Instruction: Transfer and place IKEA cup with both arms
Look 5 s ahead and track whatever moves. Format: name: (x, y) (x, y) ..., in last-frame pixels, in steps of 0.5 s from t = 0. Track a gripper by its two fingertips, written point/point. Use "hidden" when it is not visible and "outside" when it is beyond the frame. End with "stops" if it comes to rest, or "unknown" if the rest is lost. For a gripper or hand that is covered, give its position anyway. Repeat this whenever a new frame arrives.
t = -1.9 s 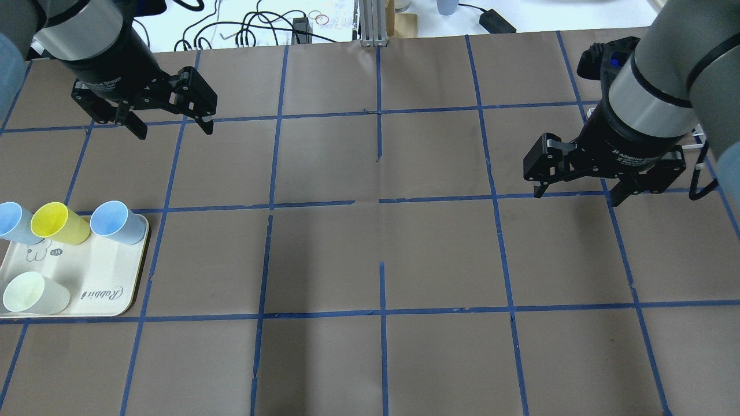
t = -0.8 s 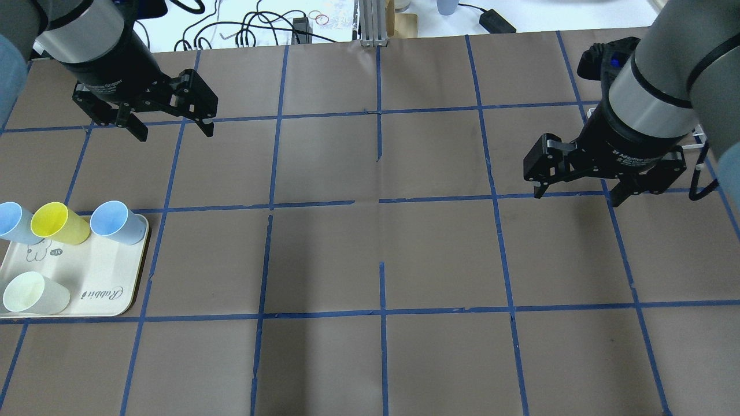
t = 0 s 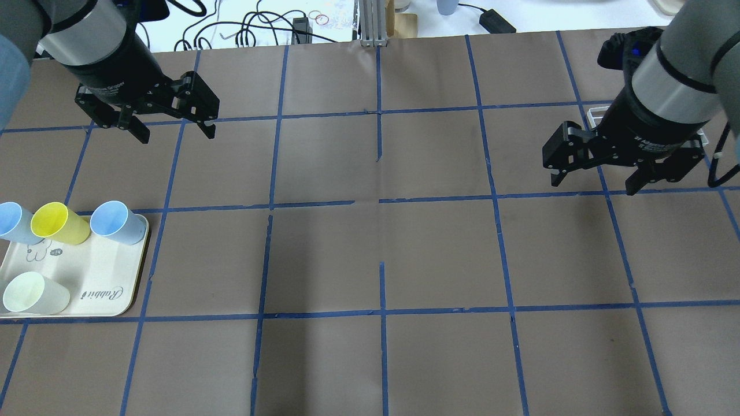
robot's right gripper: (555, 182)/(623, 190) (620, 156)/(686, 155) (667, 142)/(724, 130) (672, 134)/(721, 115) (662, 127)/(706, 107) (664, 125)/(705, 107) (659, 126)/(699, 109) (653, 127)/(692, 111) (649, 131)/(686, 116) (653, 130)/(680, 119) (658, 123)/(686, 111)

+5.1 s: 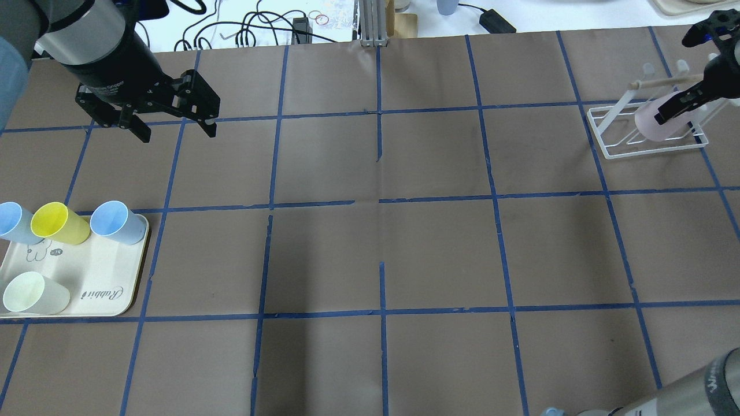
pale pink cup: (661, 118) (679, 107) (670, 105) (591, 116) (463, 129) (401, 115) (379, 102) (356, 90) (342, 83) stops
robot's left gripper: (147, 137)/(208, 132) (147, 137)/(208, 132) (146, 137)/(208, 132) (149, 141)/(209, 132) (135, 158)/(176, 132) (180, 164)/(197, 121) (262, 151)/(267, 100) (307, 148)/(312, 95) (325, 140)/(328, 90) (329, 131)/(329, 90) (332, 120)/(333, 99)
robot's right gripper: (662, 118)/(690, 106) (680, 106)/(711, 93) (691, 99)/(725, 84) (582, 113)/(617, 104) (455, 122)/(490, 125) (372, 89)/(401, 113) (362, 49)/(375, 93) (361, 57)/(369, 103) (348, 66)/(357, 111) (347, 62)/(356, 109) (346, 58)/(354, 106)

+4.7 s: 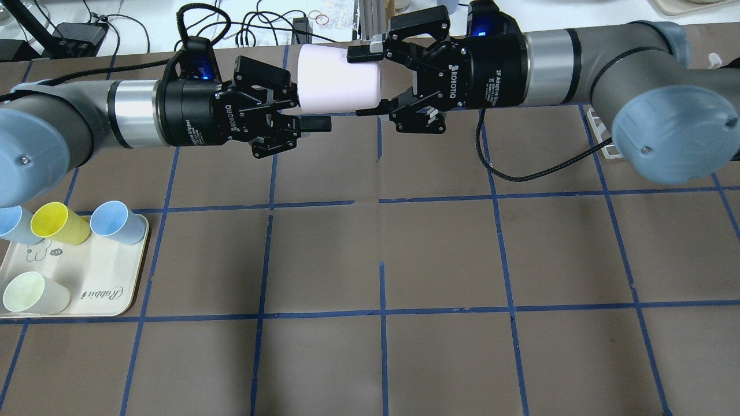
pale pink cup: (339, 80) (338, 80) (337, 82) (341, 81) (342, 80) (297, 112) (218, 170) (139, 228) (113, 252) (101, 267) (90, 282)
robot's left gripper: (331, 124)/(332, 96) (332, 119)/(333, 99) (333, 111)/(333, 105) (330, 105)/(331, 102) (329, 103)/(329, 101) (286, 132)/(286, 130) (189, 192)/(190, 192) (100, 236)/(102, 236) (68, 260)/(69, 260) (52, 274)/(53, 274) (62, 281)/(63, 281)
robot's right gripper: (346, 59)/(355, 106) (346, 58)/(354, 106) (346, 57)/(354, 105) (353, 42)/(362, 110) (379, 26)/(384, 97) (443, 26)/(449, 91) (470, 77)/(501, 129) (521, 137)/(577, 166) (530, 170)/(597, 177) (531, 168)/(598, 173) (524, 171)/(586, 175)

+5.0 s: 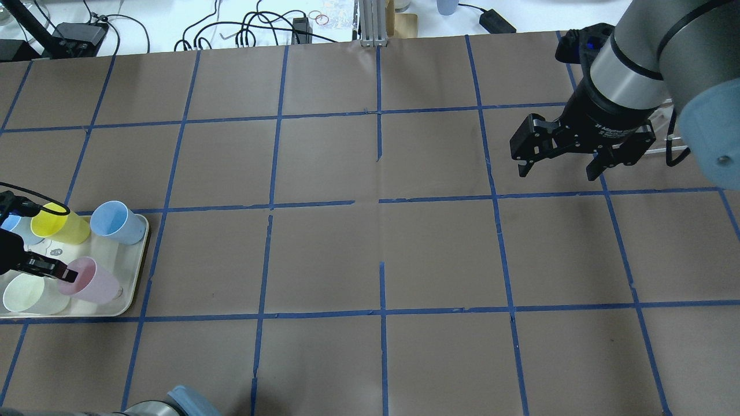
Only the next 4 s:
robot's left gripper: (62, 281)/(63, 281) (66, 283)/(67, 283) (67, 284)/(69, 284) (56, 282)/(74, 283) (30, 238)/(70, 238) (97, 173)/(150, 169) (162, 160)/(227, 159) (131, 150)/(196, 148) (133, 143)/(196, 139)
robot's right gripper: (524, 171)/(586, 175) (527, 171)/(590, 174) (529, 170)/(593, 174) (537, 169)/(602, 172) stops

